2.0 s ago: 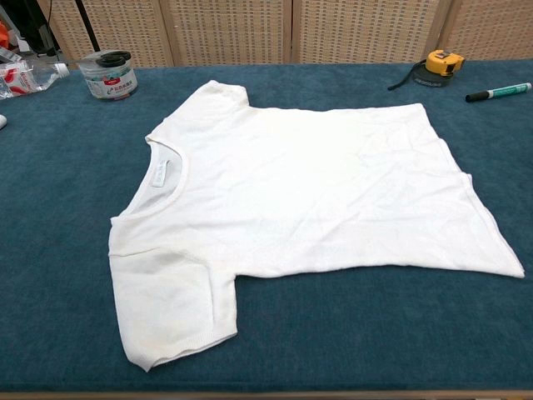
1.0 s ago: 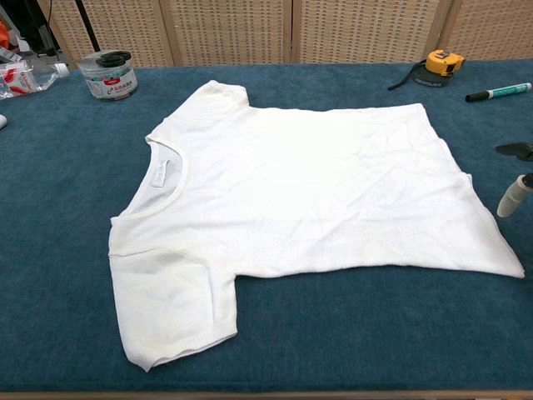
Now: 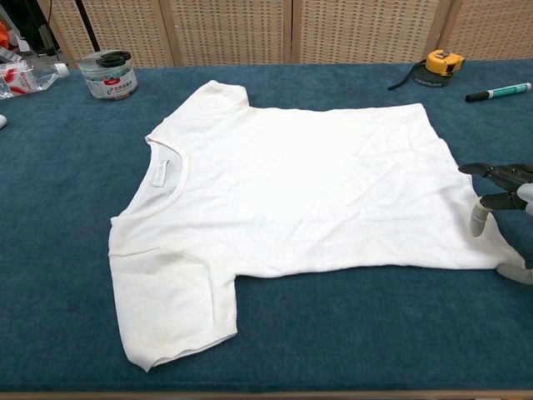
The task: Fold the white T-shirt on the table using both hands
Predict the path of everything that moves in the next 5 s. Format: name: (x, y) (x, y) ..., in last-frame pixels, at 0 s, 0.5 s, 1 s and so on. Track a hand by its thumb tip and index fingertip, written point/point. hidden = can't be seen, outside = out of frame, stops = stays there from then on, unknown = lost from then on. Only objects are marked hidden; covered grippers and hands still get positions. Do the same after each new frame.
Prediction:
white T-shirt: (293, 203) (293, 203) (293, 203) (293, 203) (293, 203) (293, 203) (293, 203) (293, 202) (292, 200) (281, 217) (266, 245)
left robot hand: outside outside outside (14, 301)/(51, 257) (77, 351)/(125, 316) (116, 364)/(155, 338) (132, 360)/(157, 345) (144, 344)/(155, 344) (122, 318)/(133, 316) (63, 336)/(80, 334) (8, 378)/(20, 373)
right robot hand: (499, 267)/(476, 234) (497, 258)/(489, 248) (496, 253)/(488, 247) (496, 250)/(489, 244) (499, 245)/(491, 239) (500, 243)/(493, 236) (501, 240)/(494, 234) (502, 238)/(495, 231) (493, 239)/(485, 232) (510, 270)/(501, 264) (527, 316)/(519, 308)

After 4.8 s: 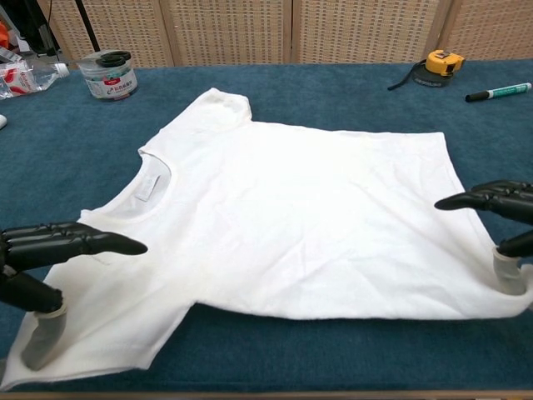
white T-shirt: (266, 235) (265, 259) (269, 231) (278, 200) (286, 183) (288, 179) (289, 178) stops
left robot hand: (12, 367)/(30, 365) (2, 394)/(5, 384) (43, 253)/(53, 249) (117, 155)/(127, 153) (168, 120)/(176, 117) (185, 115)/(194, 110) (187, 104)/(195, 100) (181, 95)/(188, 91) (182, 89)/(188, 84) (190, 90)/(203, 57) (160, 106)/(191, 49)
right robot hand: (524, 298)/(514, 292) (531, 341)/(526, 333) (522, 259)/(513, 252) (487, 177)/(479, 170) (459, 139)/(452, 133) (483, 143)/(456, 77) outside outside outside outside outside

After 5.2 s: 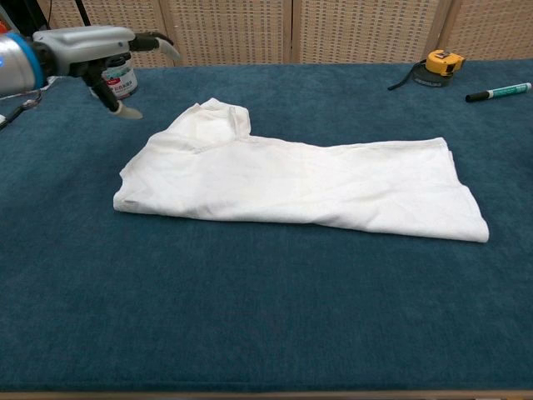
white T-shirt: (291, 176) (291, 176) (291, 176) (291, 176) (291, 176) (291, 176) (292, 176) (293, 176) (288, 177) (237, 176) (137, 173)
left robot hand: (140, 116)/(178, 59) (112, 155)/(149, 124) (106, 164)/(138, 137) (115, 172)/(142, 150) (131, 176)/(157, 155) (140, 172)/(160, 158) (146, 168)/(158, 159) (150, 161)/(160, 156) (143, 155)/(153, 151) (85, 146)/(94, 141) (0, 129)/(2, 123)

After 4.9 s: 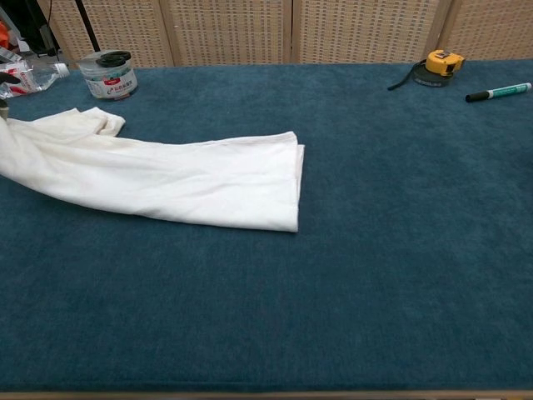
white T-shirt: (147, 173) (111, 172) (121, 168) (154, 172) (178, 178) (185, 177) stops
left robot hand: (0, 129)/(2, 123) outside (15, 83)/(29, 78) (124, 96)/(137, 93) (219, 139)/(231, 137) (254, 152)/(266, 149) (253, 155)/(303, 86) (203, 138)/(250, 65) (200, 124)/(241, 65) (167, 100)/(192, 78) (160, 112)/(173, 100)

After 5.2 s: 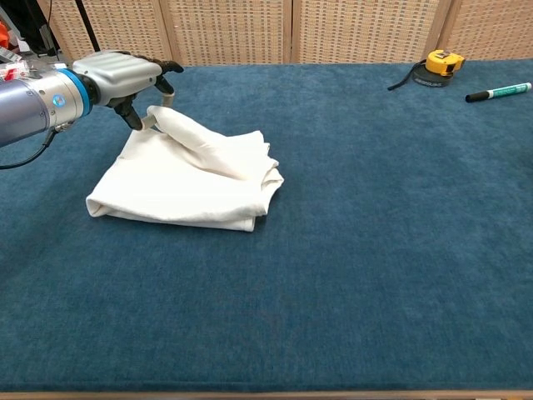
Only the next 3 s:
left robot hand: (157, 117)/(166, 108) (165, 86)/(175, 82) (184, 107)/(207, 85) (178, 82)/(204, 36) (193, 118)/(226, 72) (217, 127)/(252, 87) (225, 123)/(257, 70)

